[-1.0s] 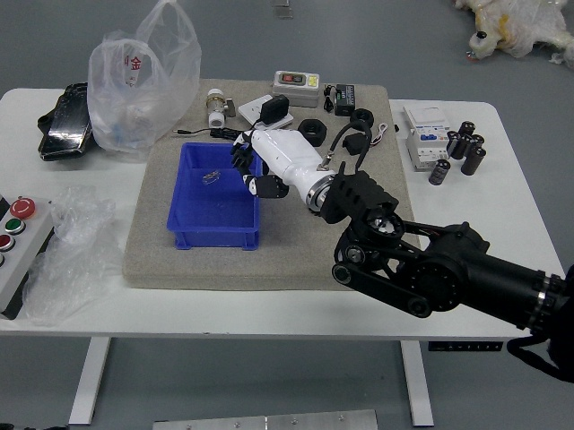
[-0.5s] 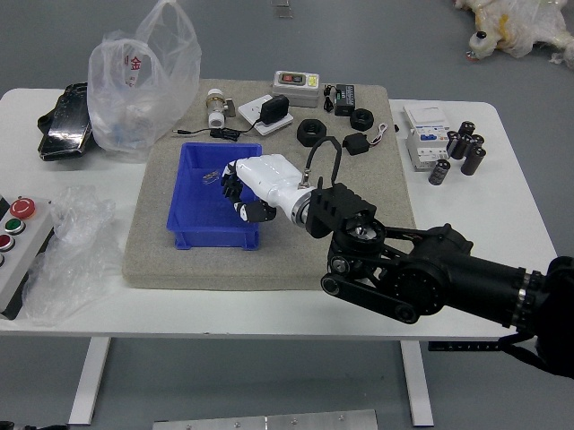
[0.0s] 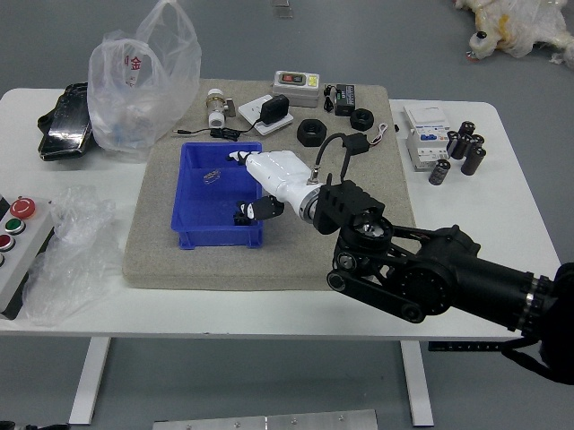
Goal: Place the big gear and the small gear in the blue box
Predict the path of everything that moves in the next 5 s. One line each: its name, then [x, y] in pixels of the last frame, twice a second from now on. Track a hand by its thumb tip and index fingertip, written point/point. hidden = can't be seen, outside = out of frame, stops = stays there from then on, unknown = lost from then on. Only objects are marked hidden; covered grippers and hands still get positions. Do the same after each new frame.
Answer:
big black gear: hidden [321, 203] [321, 203] [319, 200] [299, 186] [231, 170] [233, 186] [213, 189] stops
right robot hand: [239, 205]/[228, 158] [306, 188]/[317, 133] [302, 212]/[316, 162] [312, 220]/[318, 181] [298, 201]/[298, 169] [239, 191]/[227, 152] [239, 206]/[228, 167] [231, 208]/[228, 153] [279, 164]/[286, 114] [364, 121]/[385, 80] [465, 132]/[481, 86]

